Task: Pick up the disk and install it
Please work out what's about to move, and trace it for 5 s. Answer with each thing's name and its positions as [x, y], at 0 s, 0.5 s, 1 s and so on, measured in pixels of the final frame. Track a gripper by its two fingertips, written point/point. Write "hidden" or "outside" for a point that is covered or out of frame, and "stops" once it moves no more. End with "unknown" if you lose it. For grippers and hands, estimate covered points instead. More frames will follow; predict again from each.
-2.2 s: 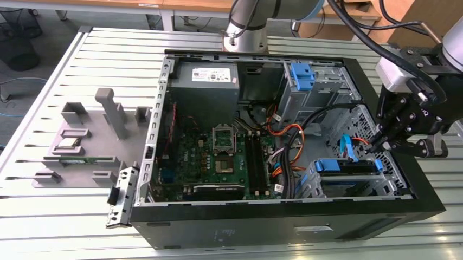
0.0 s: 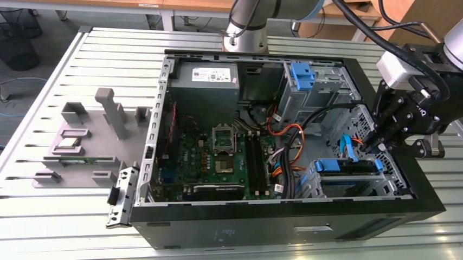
gripper: [367, 143]/[371, 151] [367, 143]/[371, 151] [367, 143]/[370, 150] [368, 145]/[370, 149] [368, 145]/[370, 148] [368, 145]/[370, 149] [371, 149]/[373, 152] [370, 151]/[371, 154] stops

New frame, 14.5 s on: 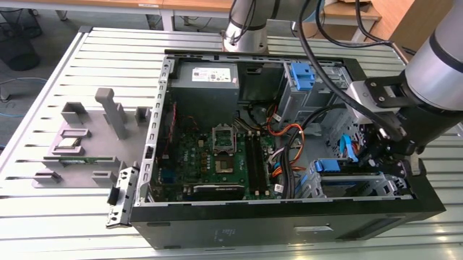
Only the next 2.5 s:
gripper: [361, 157]/[364, 164] [363, 154]/[366, 162] [367, 150]/[371, 157] [368, 149]/[372, 156] [366, 149]/[369, 157] [358, 149]/[362, 157]

